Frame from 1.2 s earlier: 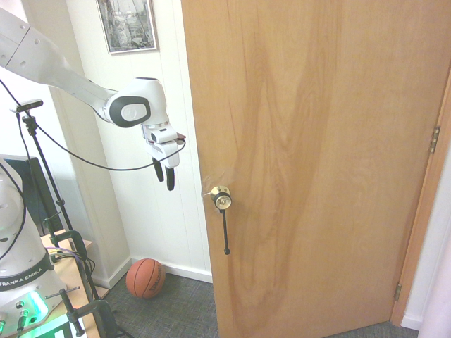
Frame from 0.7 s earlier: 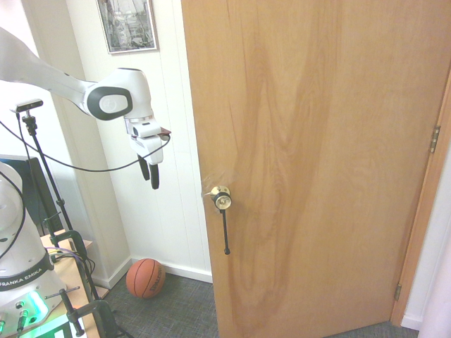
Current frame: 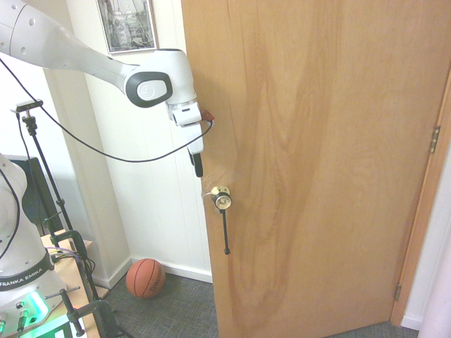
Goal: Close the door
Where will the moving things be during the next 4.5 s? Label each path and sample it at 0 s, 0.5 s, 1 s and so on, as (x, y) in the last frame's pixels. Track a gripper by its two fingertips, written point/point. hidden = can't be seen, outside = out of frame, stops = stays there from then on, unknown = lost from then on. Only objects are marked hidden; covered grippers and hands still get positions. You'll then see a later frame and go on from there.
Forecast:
wooden door: (311, 158) (311, 157) (311, 155) (314, 151) (317, 147) stops
gripper: (200, 175)/(195, 164) (213, 182)/(210, 169) (237, 165)/(231, 154) (229, 144)/(221, 136) (234, 133)/(226, 127) (230, 116)/(220, 108) (219, 128)/(210, 118) (215, 134)/(207, 125) (220, 126)/(215, 121) (220, 114)/(220, 114)

